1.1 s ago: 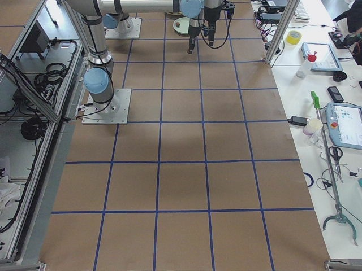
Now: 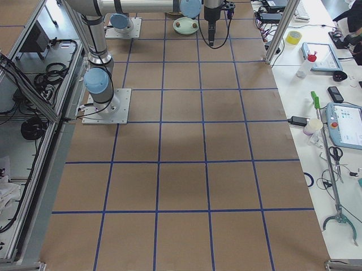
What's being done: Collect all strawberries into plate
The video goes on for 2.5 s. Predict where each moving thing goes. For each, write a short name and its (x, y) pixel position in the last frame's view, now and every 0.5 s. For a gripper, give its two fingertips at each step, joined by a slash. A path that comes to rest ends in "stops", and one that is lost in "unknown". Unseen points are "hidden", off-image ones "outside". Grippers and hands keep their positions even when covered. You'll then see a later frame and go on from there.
robot's left gripper: (193, 16)/(193, 19) (194, 11)/(194, 18) outside/(201, 0) outside outside outside

